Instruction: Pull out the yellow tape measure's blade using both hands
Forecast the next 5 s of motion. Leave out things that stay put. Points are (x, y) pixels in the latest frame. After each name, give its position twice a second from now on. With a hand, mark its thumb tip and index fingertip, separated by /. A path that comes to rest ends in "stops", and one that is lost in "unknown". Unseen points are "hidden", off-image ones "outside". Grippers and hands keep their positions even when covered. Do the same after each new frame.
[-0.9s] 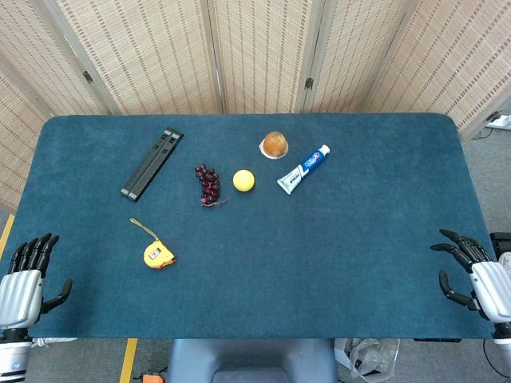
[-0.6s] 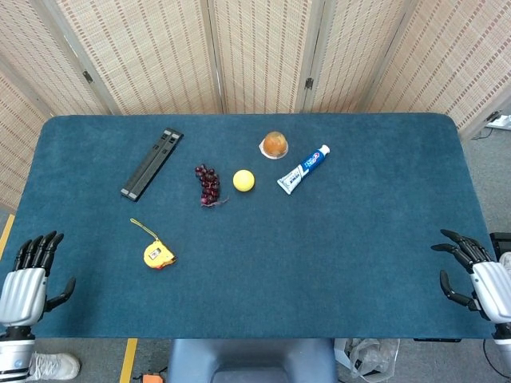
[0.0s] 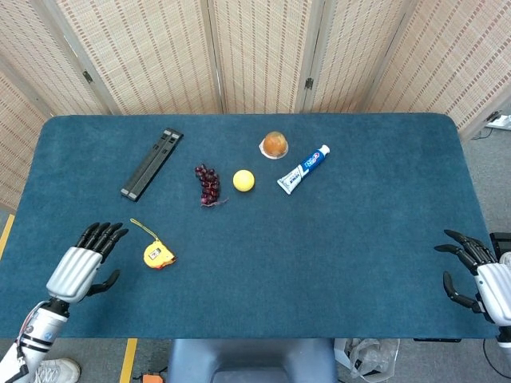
yellow tape measure: (158, 255) (158, 255) (158, 255) (158, 256) (157, 257) (158, 257) (160, 256) (165, 249) (184, 246) (211, 245) (230, 242)
left robot hand: (118, 271)/(128, 230) (144, 274)/(166, 239) (150, 276)/(174, 244) (150, 273)/(171, 242) (142, 273)/(160, 242) (148, 268)/(164, 240) (151, 265)/(164, 242) (158, 259)/(169, 235) (174, 258)/(188, 231) (200, 257)/(214, 229) (220, 255)/(233, 225)
right robot hand: (446, 272)/(434, 248) (447, 274)/(436, 250) (449, 274)/(438, 250) (448, 274)/(437, 250) (444, 273)/(433, 249) (446, 274)/(435, 250) (445, 274)/(435, 250) (431, 268)/(419, 245) (381, 251)/(368, 229) (316, 240)/(307, 227) (265, 234)/(260, 226)

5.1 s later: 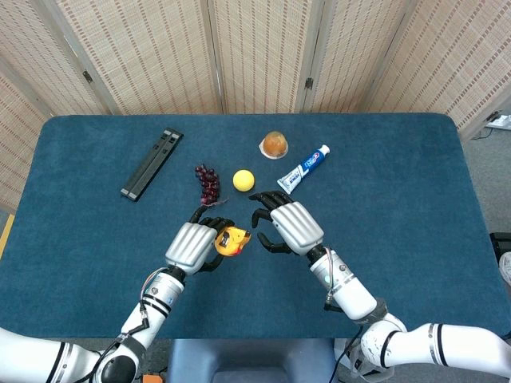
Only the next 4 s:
yellow tape measure: (232, 241) (232, 240) (232, 239) (228, 238) (225, 236) (219, 233) (216, 231) (204, 227) (184, 223)
left robot hand: (222, 255)/(234, 224) (224, 254)/(236, 223) (223, 253)/(235, 223) (219, 251)/(231, 222) (216, 250)/(228, 220) (211, 246)/(221, 217) (208, 245)/(219, 215) (196, 241)/(206, 212) (176, 237)/(184, 209)
right robot hand: (259, 234)/(254, 227) (252, 234)/(248, 227) (248, 233)/(245, 227) (246, 232)/(243, 227) (245, 233)/(242, 227) (246, 234)/(243, 230) (245, 233)/(244, 229) (256, 231)/(255, 228) (295, 230)/(293, 226)

